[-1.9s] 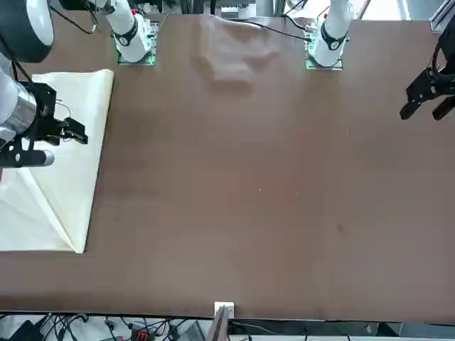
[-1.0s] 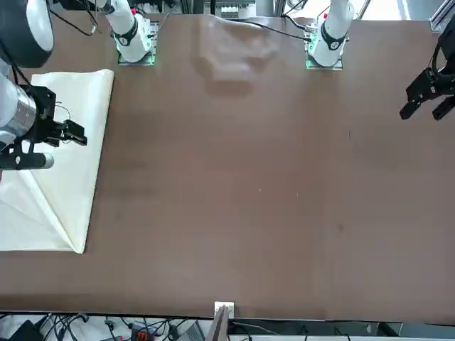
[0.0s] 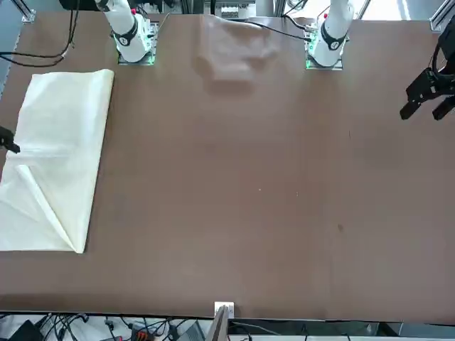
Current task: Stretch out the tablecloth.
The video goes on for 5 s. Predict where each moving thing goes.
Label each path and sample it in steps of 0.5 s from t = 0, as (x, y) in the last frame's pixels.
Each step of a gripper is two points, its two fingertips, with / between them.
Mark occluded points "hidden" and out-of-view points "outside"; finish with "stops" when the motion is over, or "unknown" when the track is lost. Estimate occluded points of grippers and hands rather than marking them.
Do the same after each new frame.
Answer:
left gripper: (12, 137)/(19, 150) (18, 143)/(22, 158) (29, 163)/(10, 180) (29, 162)/(11, 178) (29, 163)/(11, 180) (34, 166)/(16, 183) (31, 170)/(13, 185) (30, 176)/(17, 187) (30, 182)/(22, 188) (40, 185)/(36, 189) (61, 186)/(58, 190)

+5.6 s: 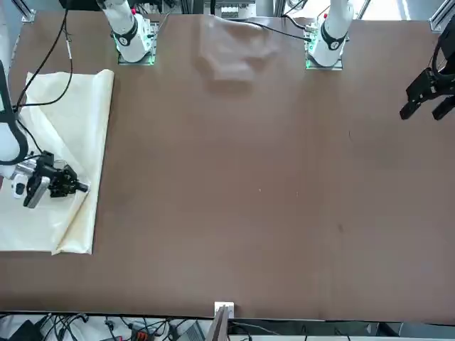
cream tablecloth: (53, 166) (58, 167) (63, 169) (67, 169) (69, 170) (70, 169) (71, 169) (73, 169) (78, 170) (82, 170) (85, 169)
left gripper: (87, 187)/(87, 190) (109, 188)/(108, 192) (131, 189)/(130, 193) (146, 193)/(144, 196) (149, 201)/(147, 204) (147, 211)/(146, 214) (145, 217)/(144, 220) (144, 226)/(142, 229) (153, 230)/(151, 233) (158, 234)/(155, 238) (161, 238)/(159, 242)

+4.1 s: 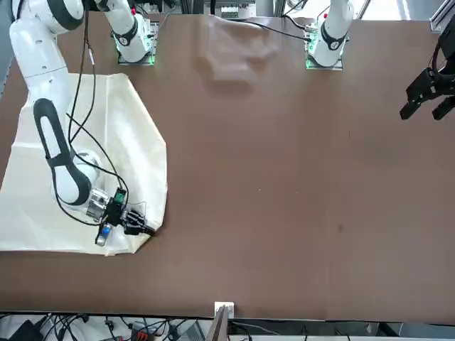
cream tablecloth: (79, 170) (82, 169) (86, 169) (89, 170) (90, 170) (91, 170) stops
left gripper: (155, 232)/(153, 234) (158, 235)/(156, 239) (162, 239)/(160, 243) (168, 241)/(166, 244) (173, 239)/(171, 243) (176, 239)/(174, 243) (178, 240)/(176, 244) (177, 239)/(175, 246) (169, 233)/(168, 247) (161, 223)/(166, 232) (168, 195)/(172, 203)

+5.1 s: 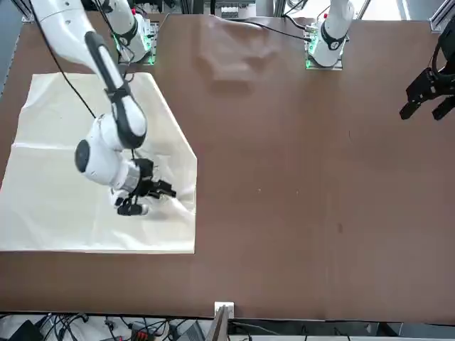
cream tablecloth: (94, 170) (94, 170) (94, 170) (94, 170) (94, 170) (93, 171) (93, 171) (90, 173) (84, 174) (80, 175) (79, 176)
left gripper: (172, 187)/(176, 195) (190, 151)/(192, 163) (195, 129)/(183, 142) (187, 132)/(176, 142) (179, 135)/(169, 143) (176, 140)/(169, 145) (172, 144)/(169, 146) (166, 151)/(163, 153) (146, 167)/(143, 169) (129, 178)/(126, 180) (129, 168)/(126, 182)

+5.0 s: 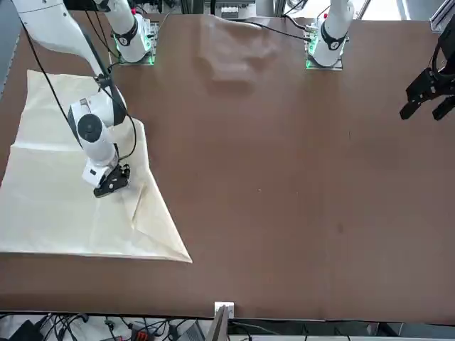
left gripper: (129, 168)/(126, 182) (132, 168)/(131, 182) (138, 163)/(136, 175) (143, 152)/(142, 159) (146, 151)/(145, 156) (148, 159)/(146, 165) (150, 168)/(148, 174) (150, 180)/(148, 186) (150, 192)/(147, 199) (148, 196)/(146, 202) (146, 198)/(145, 202)

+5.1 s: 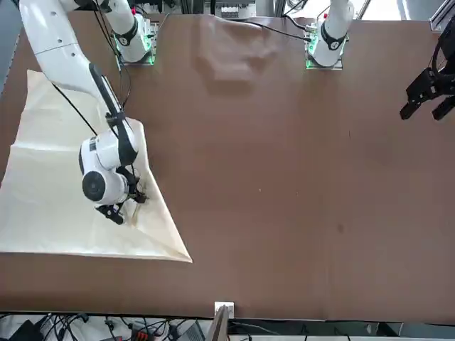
left gripper: (146, 198)/(144, 202) (142, 199)/(140, 202) (135, 199)/(133, 203) (128, 200)/(127, 203) (119, 200)/(118, 203) (111, 200)/(110, 203) (110, 200)/(109, 203) (109, 199)/(108, 204) (114, 196)/(113, 202) (122, 189)/(121, 196) (136, 172)/(135, 178)

